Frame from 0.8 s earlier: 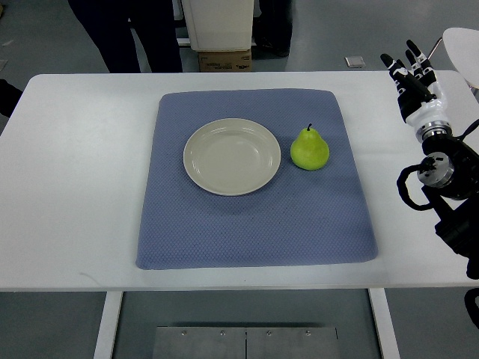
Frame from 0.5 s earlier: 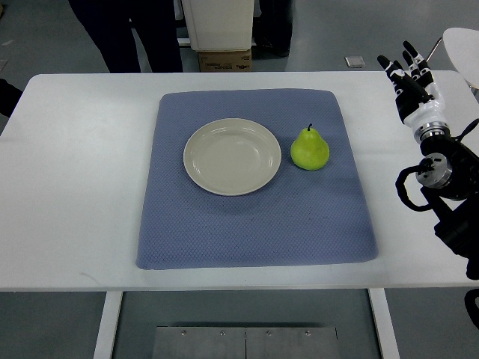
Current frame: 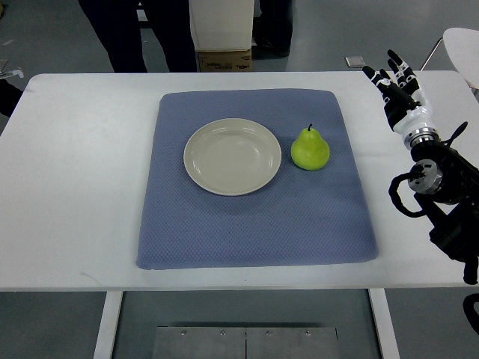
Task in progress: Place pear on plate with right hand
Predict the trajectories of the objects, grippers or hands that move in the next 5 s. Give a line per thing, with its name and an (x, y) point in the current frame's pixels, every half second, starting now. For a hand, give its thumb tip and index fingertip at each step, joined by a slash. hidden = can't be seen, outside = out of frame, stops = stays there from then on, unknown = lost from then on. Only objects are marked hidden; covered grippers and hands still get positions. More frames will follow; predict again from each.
green pear: (310, 150) (310, 150) (310, 150) (310, 150) (310, 150) (310, 150) (310, 150) (310, 150) (307, 151) (302, 139) (294, 120)
black and white robot hand: (365, 69)/(390, 52) (349, 77)/(373, 59) (343, 84)/(365, 64) (334, 97)/(355, 68) (310, 113)/(322, 71) (293, 134)/(300, 90) (288, 149)/(293, 104) (289, 161)/(292, 116) (287, 168)/(288, 125) (282, 151)/(282, 113) (273, 125)/(271, 92)

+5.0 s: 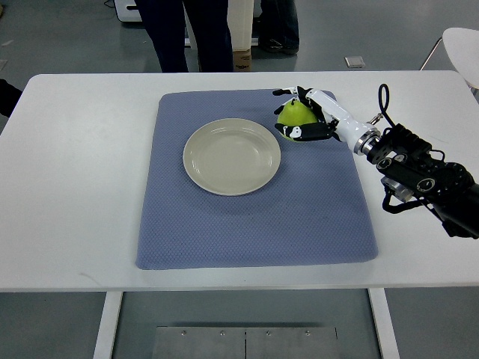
green pear: (297, 120) (248, 113) (246, 123) (242, 138) (240, 148) (241, 158) (239, 164) stops
black and white robot hand: (276, 126)/(275, 93) (226, 120)/(221, 84) (225, 128)/(221, 93) (222, 141)/(218, 108) (219, 150)/(215, 117) (222, 154)/(218, 118) (224, 164)/(222, 117) (233, 161)/(232, 112) (242, 154)/(240, 105) (282, 133)/(288, 90) (324, 114)/(340, 81)

